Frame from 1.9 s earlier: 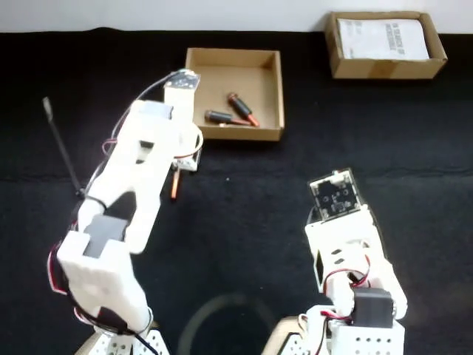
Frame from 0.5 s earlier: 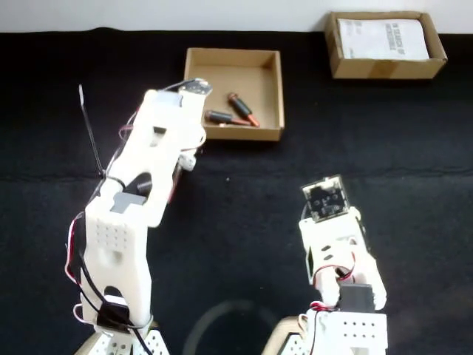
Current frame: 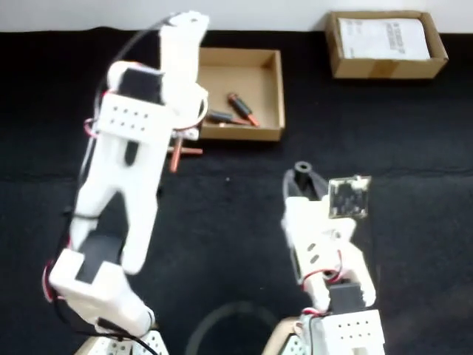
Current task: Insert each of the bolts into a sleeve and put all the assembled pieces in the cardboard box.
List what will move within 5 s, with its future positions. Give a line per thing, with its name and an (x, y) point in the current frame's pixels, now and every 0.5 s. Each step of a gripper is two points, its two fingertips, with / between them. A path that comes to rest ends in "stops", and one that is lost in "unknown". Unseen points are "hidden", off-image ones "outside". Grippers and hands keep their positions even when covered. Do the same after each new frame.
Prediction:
copper bolt: (178, 146) (170, 169) (189, 174) (227, 167) (256, 165) (257, 179) (259, 188) (259, 180) (251, 139) hidden hidden
black sleeve: (302, 174) (263, 191) hidden hidden hidden (258, 201) (260, 198) (259, 184) (252, 143) hidden hidden
left gripper: (175, 129)/(186, 132) (167, 147)/(179, 149) (186, 154)/(198, 156) (223, 154)/(235, 157) (253, 157)/(265, 161) (252, 172)/(265, 178) (236, 180)/(253, 186) (156, 175)/(180, 178) (65, 167)/(76, 164) (28, 183)/(34, 178) (24, 187)/(31, 183)
right gripper: (291, 172)/(310, 173) (253, 192)/(271, 190) (237, 201)/(256, 198) (237, 203)/(256, 200) (239, 204)/(258, 201) (248, 200)/(266, 198) (250, 197)/(269, 196) (249, 181)/(268, 178) (238, 138)/(255, 131) (221, 117)/(230, 105) (224, 116)/(230, 102)

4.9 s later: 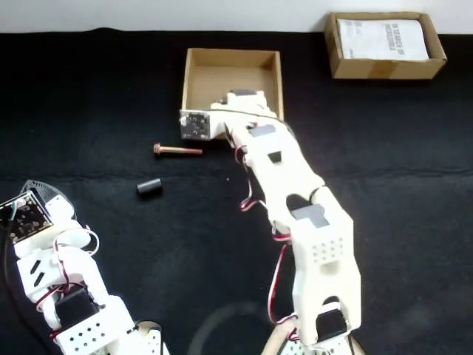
left gripper: (23, 186)/(30, 181) (27, 192)/(35, 188) (21, 205)/(30, 201) (5, 230)/(10, 226) (0, 248)/(0, 242) (0, 248)/(0, 242) (8, 245)/(14, 239) (42, 217)/(52, 213) (90, 176)/(106, 168) (132, 159)/(157, 140) (147, 161)/(167, 140)
right gripper: (226, 115)/(231, 103) (214, 117)/(225, 99) (185, 147)/(199, 124) (152, 193)/(160, 167) (148, 198)/(149, 172) (149, 195)/(148, 178) (151, 181)/(150, 166) (167, 160)/(172, 145) (196, 172)/(205, 158) (220, 190)/(230, 177) (239, 208)/(249, 195)

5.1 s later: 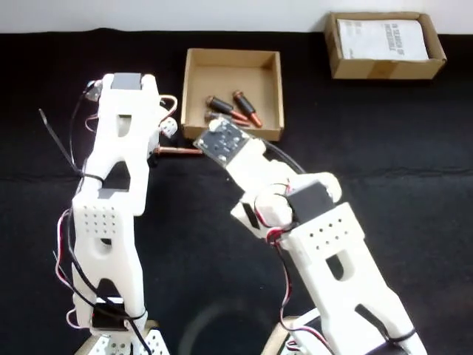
copper bolt: (177, 150) (175, 149) (170, 155) (155, 134) (143, 130) (149, 142) (169, 139) (201, 135) (203, 143) (200, 152) (202, 165)
black sleeve: hidden hidden hidden hidden (222, 160) (213, 169) (208, 175) (208, 176) (208, 178) (207, 180) hidden
left gripper: (149, 162)/(167, 141) (154, 156)/(164, 142) (154, 153)/(163, 145) (144, 123)/(155, 119) (137, 114)/(148, 113) (143, 131)/(155, 131) (163, 131)/(176, 132) (195, 126)/(208, 129) (197, 135)/(210, 137) (192, 143)/(206, 145) (190, 158)/(209, 160)
right gripper: (243, 212)/(253, 199) (245, 216)/(255, 204) (246, 209)/(256, 197) (234, 186)/(247, 175) (212, 159)/(230, 154) (202, 168)/(221, 163) (197, 175)/(216, 169) (198, 177)/(217, 171) (198, 179)/(216, 173) (197, 181)/(215, 176) (197, 182)/(215, 177)

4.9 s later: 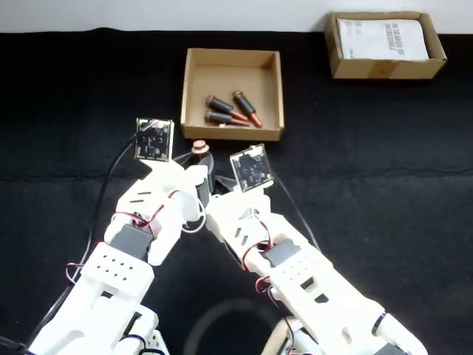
copper bolt: (200, 160) (208, 181) (219, 169) hidden hidden hidden hidden hidden hidden hidden (246, 115)
black sleeve: hidden (208, 183) (220, 172) hidden hidden hidden hidden hidden hidden hidden (242, 113)
left gripper: (193, 152)/(207, 154) (177, 179)/(216, 185) (113, 191)/(142, 197) (92, 184)/(105, 182) (93, 184)/(101, 181) (94, 186)/(102, 184) (95, 188)/(103, 186) (97, 188)/(105, 186) (100, 193)/(108, 190) (109, 210)/(118, 207) (116, 229)/(125, 226)
right gripper: (197, 183)/(214, 177) (198, 180)/(217, 175) (209, 169)/(228, 165) (209, 149)/(225, 140) (217, 138)/(226, 126) (228, 129)/(235, 114) (234, 119)/(242, 102) (221, 103)/(234, 86) (192, 79)/(216, 67) (244, 156)/(264, 148) (291, 229)/(305, 225)

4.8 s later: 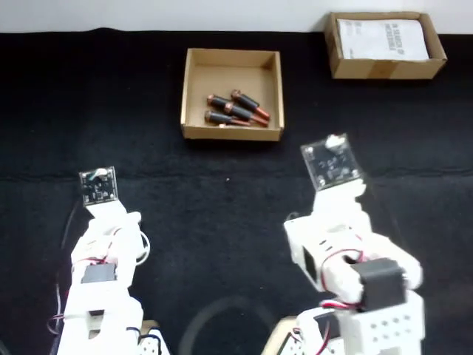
left gripper: (115, 223)/(124, 220) (118, 237)/(127, 234) (119, 250)/(128, 247) (115, 259)/(125, 258) (115, 261)/(124, 260) (133, 262)/(143, 263) stops
right gripper: (288, 217)/(303, 212) (296, 248)/(308, 244) (302, 267)/(313, 264) (308, 268)/(318, 267) stops

